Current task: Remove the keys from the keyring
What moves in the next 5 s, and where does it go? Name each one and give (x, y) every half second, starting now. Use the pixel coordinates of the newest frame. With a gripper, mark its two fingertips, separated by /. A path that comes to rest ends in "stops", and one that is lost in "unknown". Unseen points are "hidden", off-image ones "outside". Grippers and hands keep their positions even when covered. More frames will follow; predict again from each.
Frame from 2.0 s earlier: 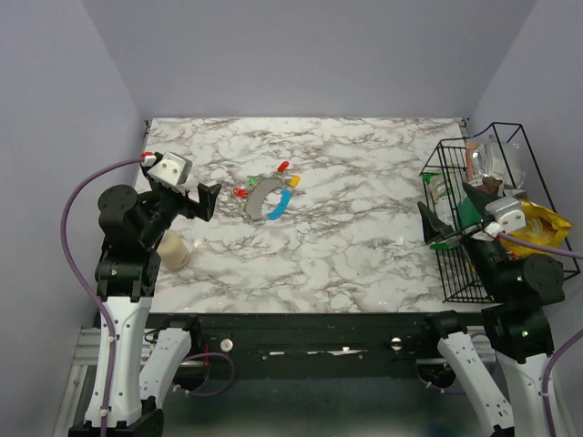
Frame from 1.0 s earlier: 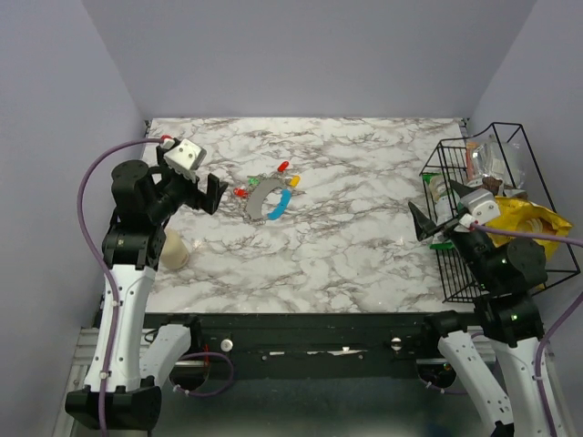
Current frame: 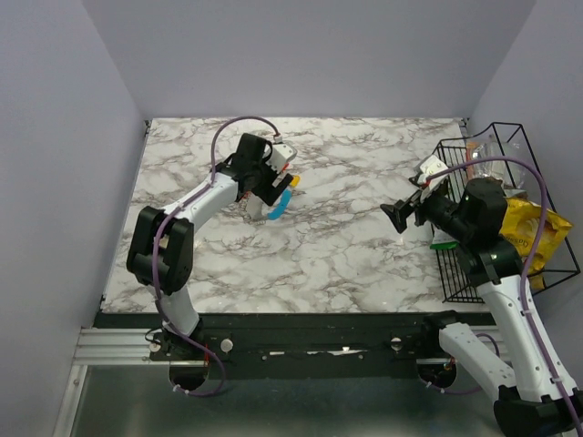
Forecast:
large metal keyring with blue handle and tagged keys: (269, 197) (269, 197) (269, 197) (270, 198) (272, 200) (272, 202) (271, 203) (271, 204) (270, 204) (268, 207) (265, 212)
robot's left gripper: (257, 177)/(276, 196) (267, 170)/(277, 179) (256, 166)/(263, 171) (264, 175)/(269, 179) (267, 177)/(267, 177) (268, 178)/(268, 178) (278, 175)/(284, 181) (272, 175)/(282, 184) (276, 173)/(285, 180) (279, 181)/(279, 181) (280, 182)/(280, 182)
robot's right gripper: (382, 204)/(408, 180) (380, 207)/(405, 184) (379, 208)/(404, 184) (379, 209)/(403, 185) (379, 209)/(403, 185) (379, 209)/(403, 185) (379, 209)/(403, 185) (379, 209)/(403, 185) (379, 209)/(403, 185) (379, 209)/(403, 185) (354, 235)/(366, 204)

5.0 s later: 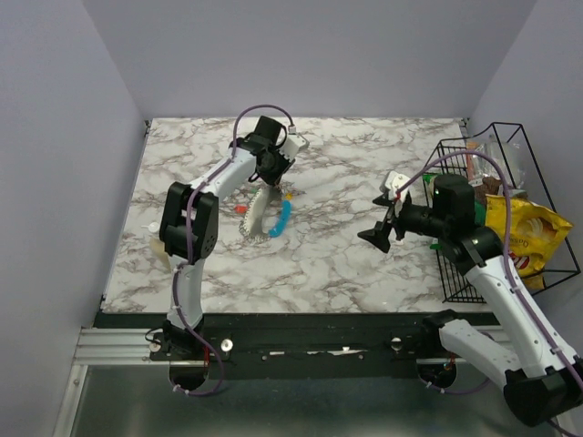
large metal keyring with blue handle and tagged keys: (265, 212) (291, 210) (289, 244) (290, 250) (300, 249) (296, 248) (296, 247) (297, 244) (298, 242) (307, 242) (322, 241)
robot's left gripper: (279, 183)/(279, 183) (288, 190)/(288, 190) (297, 214)/(297, 214) (300, 222)/(300, 222) (301, 222)/(301, 222) (302, 221)/(302, 221) (303, 219)/(303, 219) (305, 215)/(305, 215) (307, 213)/(307, 213) (303, 219)/(303, 219) (305, 220)/(304, 223)
robot's right gripper: (358, 233)/(371, 203) (342, 229)/(348, 197) (330, 228)/(334, 199) (315, 247)/(313, 228) (310, 253)/(308, 242) (308, 252)/(306, 242) (310, 260)/(306, 244) (306, 259)/(303, 244) (302, 246)/(302, 246) (316, 235)/(316, 235) (329, 226)/(329, 226)

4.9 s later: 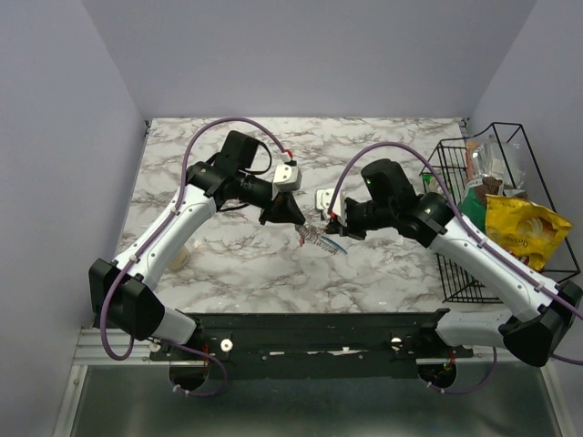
large metal keyring with blue handle and tagged keys: (320, 239) (337, 247) (333, 244) (329, 233) (341, 228) (338, 230) (338, 227) (340, 224) (346, 224) (342, 223) (335, 225)
robot's left gripper: (305, 222)/(305, 222) (307, 209)/(304, 233) (317, 199)/(320, 222) (316, 191)/(321, 211) (326, 195)/(331, 216) (323, 192)/(328, 211) (326, 191)/(331, 210) (329, 209)/(331, 230) (329, 200)/(335, 222) (329, 187)/(338, 207) (318, 171)/(330, 189)
robot's right gripper: (327, 228)/(327, 228) (334, 223)/(334, 223) (333, 217)/(333, 217) (333, 212)/(333, 212) (332, 206)/(332, 206) (333, 205)/(333, 205) (337, 211)/(337, 211) (340, 200)/(340, 200) (340, 199)/(340, 199) (342, 196)/(342, 196) (344, 201)/(344, 201)

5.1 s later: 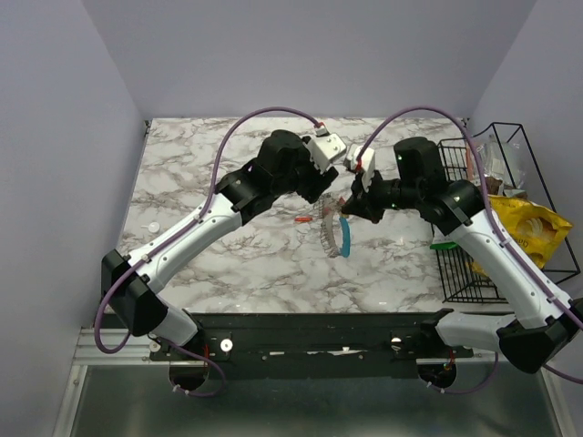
large metal keyring with blue handle and tagged keys: (333, 226) (339, 248) (344, 253) (358, 225) (361, 218) (357, 239) (345, 234) (349, 240) stops
robot's left gripper: (317, 167)/(330, 185) (330, 178)/(337, 192) (338, 194)/(343, 213) (343, 202)/(347, 220) (340, 192)/(348, 209) (336, 190)/(342, 205) (348, 202)/(351, 217) (353, 209)/(354, 216) (354, 213)/(354, 222) (354, 217)/(354, 224) (355, 221)/(355, 224)
robot's right gripper: (342, 209)/(342, 209) (340, 221)/(340, 221) (345, 222)/(345, 222) (360, 208)/(360, 208) (369, 199)/(369, 199) (360, 206)/(360, 206) (352, 214)/(352, 214) (350, 218)/(350, 218) (352, 216)/(352, 216) (351, 217)/(351, 217) (352, 222)/(352, 222)

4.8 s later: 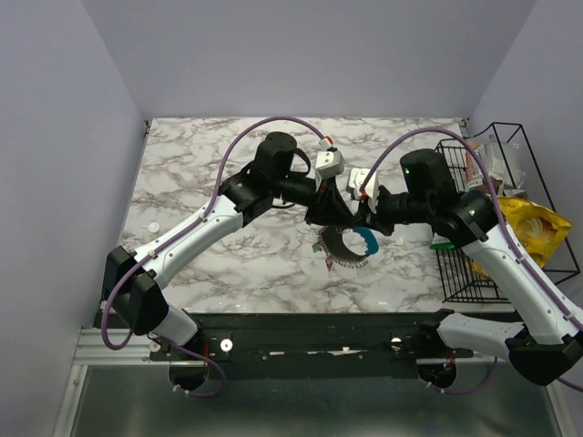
robot's right gripper: (351, 220)/(351, 220) (352, 222)/(352, 222) (354, 225)/(357, 211) (357, 225)/(362, 202) (357, 251)/(356, 221) (348, 238)/(347, 216) (347, 231)/(347, 224) (353, 226)/(353, 219) stops

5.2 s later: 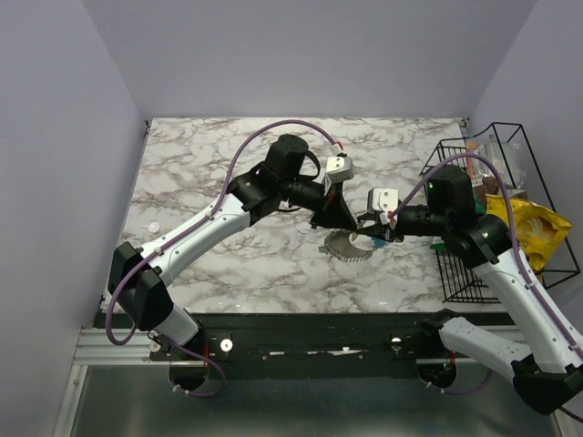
large metal keyring with blue handle and tagged keys: (351, 246) (357, 239) (352, 229) (344, 218) (344, 227) (343, 235) (342, 249) (341, 256) (340, 263) (336, 266) (339, 257)
robot's left gripper: (358, 228)/(358, 228) (360, 213)/(360, 213) (351, 204)/(351, 204) (346, 202)/(346, 202) (346, 201)/(346, 201) (346, 211)/(346, 211) (345, 227)/(345, 227) (344, 232)/(344, 232) (345, 232)/(345, 232) (345, 232)/(345, 232) (343, 224)/(343, 224)
robot's right gripper: (356, 228)/(357, 220) (362, 222)/(363, 214) (367, 242)/(371, 216) (364, 240)/(368, 215) (349, 227)/(356, 204) (353, 218)/(358, 195) (351, 235)/(347, 216) (351, 241)/(344, 224) (343, 245)/(338, 237) (343, 242)/(343, 242) (348, 230)/(348, 230)

